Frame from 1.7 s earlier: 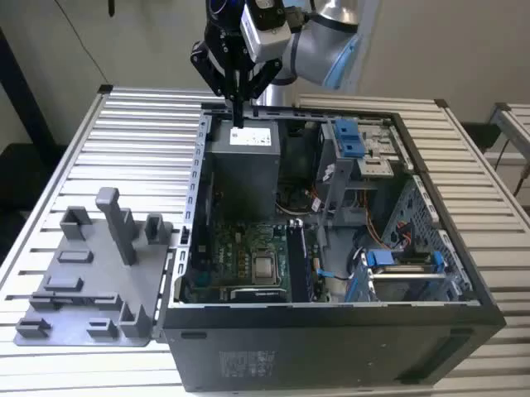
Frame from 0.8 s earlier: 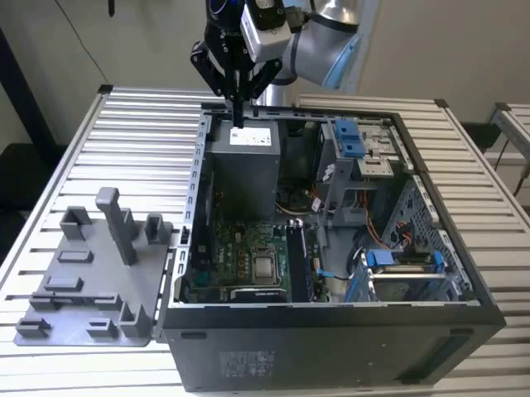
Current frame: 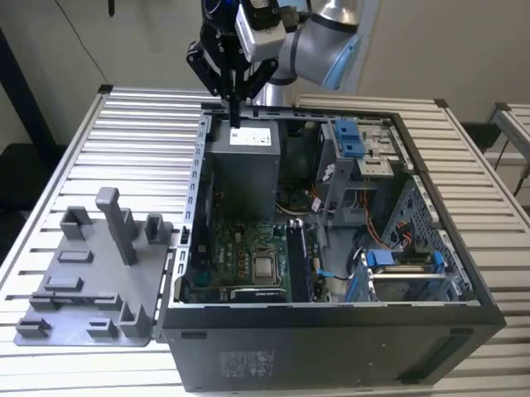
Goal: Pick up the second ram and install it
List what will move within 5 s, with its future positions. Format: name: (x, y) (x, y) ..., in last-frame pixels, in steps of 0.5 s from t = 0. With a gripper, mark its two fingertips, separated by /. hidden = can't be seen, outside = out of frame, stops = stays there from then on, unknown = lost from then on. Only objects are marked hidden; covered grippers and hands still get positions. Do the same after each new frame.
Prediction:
black two-finger robot gripper: (233, 127)/(238, 127) (226, 127)/(231, 127) (219, 126)/(224, 126) (213, 126)/(218, 126) (204, 126)/(209, 126) (191, 127)/(196, 127) (178, 127)/(184, 127) (166, 128)/(171, 128) (153, 129)/(159, 129) (141, 131)/(147, 131) (128, 132)/(135, 132)

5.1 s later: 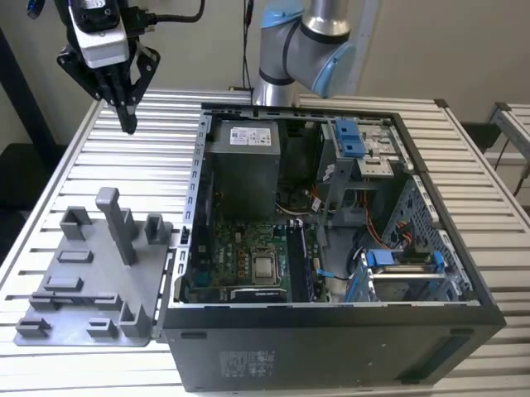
black two-finger robot gripper: (126, 132)/(132, 133) (113, 135)/(119, 136) (100, 136)/(106, 137) (88, 138)/(94, 139) (80, 139)/(86, 140) (71, 140)/(77, 141) (62, 141)/(68, 143) (54, 142)/(60, 144) (51, 150)/(56, 152) (47, 158)/(53, 159) (44, 165)/(50, 167)

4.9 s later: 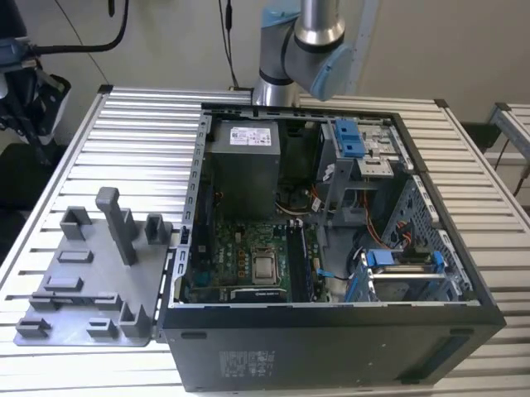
black two-finger robot gripper: (45, 164)/(51, 165) (43, 171)/(49, 173) (42, 178)/(48, 180) (41, 185)/(46, 187) (41, 193)/(46, 195) (41, 201)/(46, 203) (41, 209)/(46, 210) (40, 216)/(46, 217) (40, 221)/(46, 223) (39, 227)/(45, 229) (38, 227)/(43, 229)

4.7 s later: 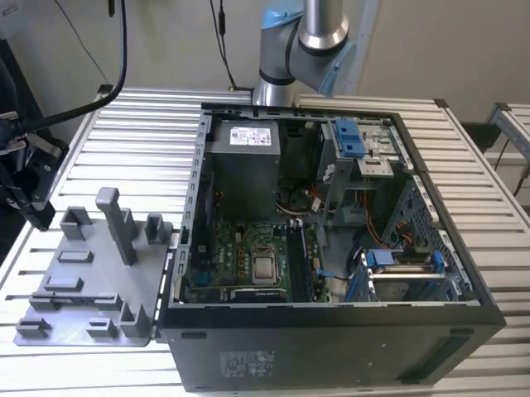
black two-finger robot gripper: (39, 229)/(45, 231) (37, 226)/(42, 227) (34, 222)/(40, 224) (32, 219)/(38, 221) (31, 218)/(37, 220) (31, 218)/(37, 220) (31, 218)/(37, 220) (31, 218)/(37, 220) (31, 218)/(37, 219) (33, 215)/(39, 216) (33, 213)/(39, 214)

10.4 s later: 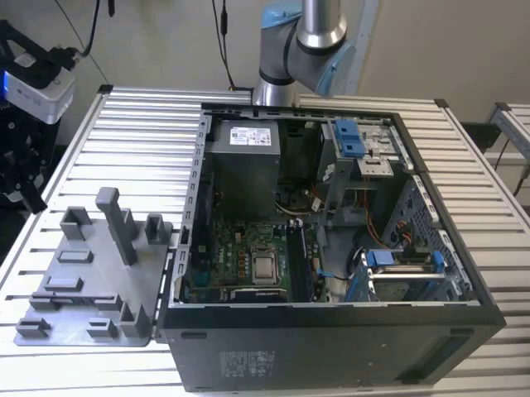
black two-finger robot gripper: (36, 213)/(43, 209) (38, 215)/(44, 210) (39, 216)/(46, 211) (40, 217)/(47, 212) (39, 218)/(48, 211) (38, 220)/(50, 211) (37, 222)/(51, 210) (36, 225)/(53, 210) (36, 228)/(55, 209) (39, 231)/(58, 212) (41, 234)/(59, 214)

